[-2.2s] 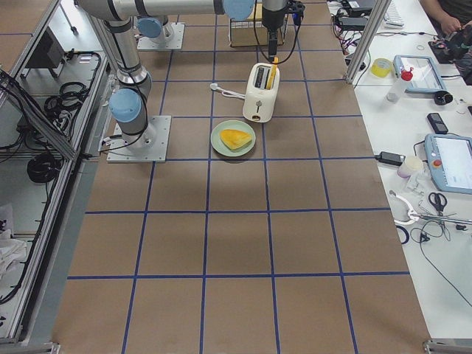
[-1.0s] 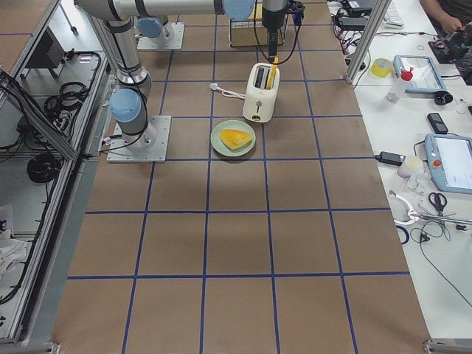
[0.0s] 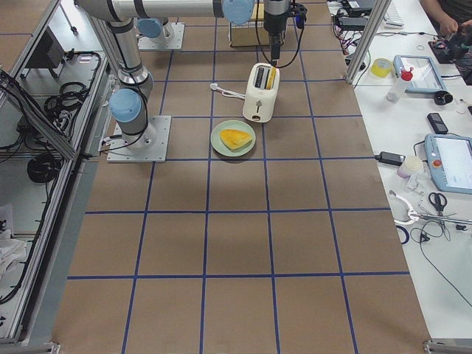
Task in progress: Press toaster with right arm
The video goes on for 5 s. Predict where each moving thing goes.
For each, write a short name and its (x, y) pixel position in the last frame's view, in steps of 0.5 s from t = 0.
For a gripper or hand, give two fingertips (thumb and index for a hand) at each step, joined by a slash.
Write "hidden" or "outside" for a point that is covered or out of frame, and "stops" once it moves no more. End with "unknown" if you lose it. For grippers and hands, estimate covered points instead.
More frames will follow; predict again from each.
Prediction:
robot gripper: (274, 63)/(275, 62) (269, 73)/(270, 72) (264, 82)/(265, 81) (259, 91)/(261, 91) (259, 95)/(260, 95) (258, 99)/(260, 99) (258, 102)/(260, 102) (258, 103)/(260, 103) (258, 104)/(260, 104) (258, 107)/(260, 107) (257, 110)/(259, 110)
human hand on the left: (457, 27)/(453, 34) (457, 27)/(453, 34) (457, 27)/(453, 34) (457, 27)/(454, 34) (460, 25)/(456, 32) (462, 23)/(458, 31) (464, 22)/(461, 29) (464, 22)/(460, 29) (463, 23)/(458, 30) stops

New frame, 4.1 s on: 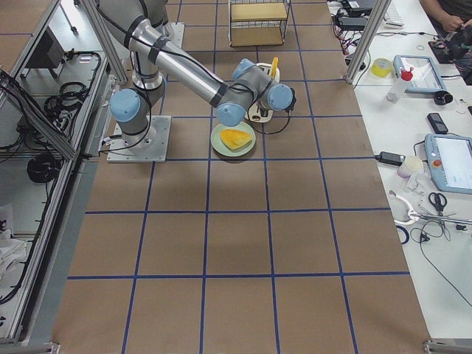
robot gripper: (258, 105)/(260, 105) (258, 108)/(260, 108) (257, 111)/(259, 111) (256, 113)/(259, 113) (256, 114)/(258, 114) (258, 112)/(260, 112) (264, 108)/(266, 107) (269, 103)/(271, 101) (270, 86)/(271, 84) (271, 69)/(272, 67) (272, 61)/(273, 60)

